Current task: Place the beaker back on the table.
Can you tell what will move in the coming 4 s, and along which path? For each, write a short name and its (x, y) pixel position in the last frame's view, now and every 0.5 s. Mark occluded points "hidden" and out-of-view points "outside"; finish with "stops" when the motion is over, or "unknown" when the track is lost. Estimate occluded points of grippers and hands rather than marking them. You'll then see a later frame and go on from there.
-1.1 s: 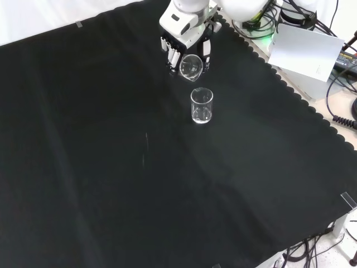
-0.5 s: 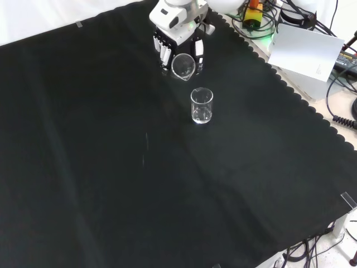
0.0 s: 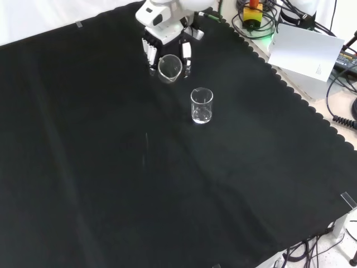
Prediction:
clear glass beaker: (170, 69) (151, 79) (143, 92) (144, 101) (143, 104) (140, 106) stops
robot's hand: (170, 77) (150, 84) (142, 102) (144, 107) (147, 111) (140, 110) (135, 102) (132, 86) (136, 58)

